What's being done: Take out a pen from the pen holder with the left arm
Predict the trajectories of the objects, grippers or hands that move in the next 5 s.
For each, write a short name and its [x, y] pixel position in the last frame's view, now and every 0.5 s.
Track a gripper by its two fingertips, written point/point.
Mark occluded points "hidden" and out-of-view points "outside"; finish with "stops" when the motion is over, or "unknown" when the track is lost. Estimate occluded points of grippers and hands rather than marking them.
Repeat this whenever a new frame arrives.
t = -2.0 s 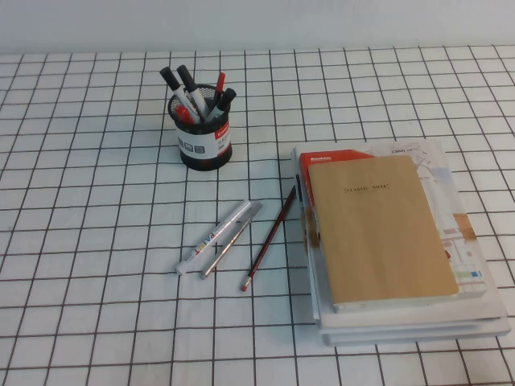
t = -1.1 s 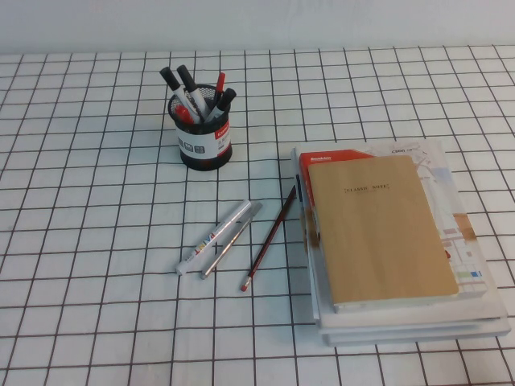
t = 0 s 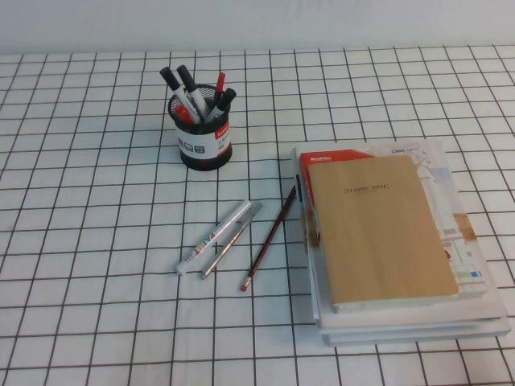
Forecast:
black robot gripper: outside outside outside outside outside outside [138, 115]/[159, 116] [152, 108]/[182, 110] [166, 99]/[200, 101] [172, 96]/[204, 96] [173, 97]/[202, 95]

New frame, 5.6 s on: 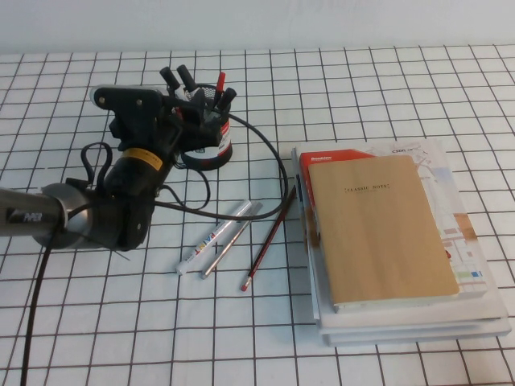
red pen: [196, 133] [196, 133] [196, 127] [192, 100] [170, 87] [145, 139] [176, 199] [212, 227] [231, 239] [244, 245] [247, 244]
black robot gripper: [174, 98]/[200, 93] [178, 101]/[196, 99] [181, 97]/[192, 97] [175, 64]/[188, 64] [150, 48]/[164, 50] [132, 99]/[145, 101] [175, 157]/[190, 163] [218, 186]/[234, 196] [242, 202]/[258, 213] [256, 211]/[274, 223] [248, 210]/[270, 223]

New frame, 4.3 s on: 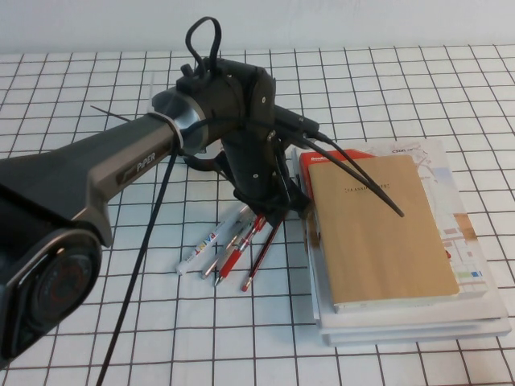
black robot gripper: [257, 211]/[272, 223] [256, 210]/[277, 223] [226, 211]/[248, 222] [189, 212]/[210, 220] [152, 214]/[173, 219] [130, 259]/[149, 263] outside outside outside outside outside

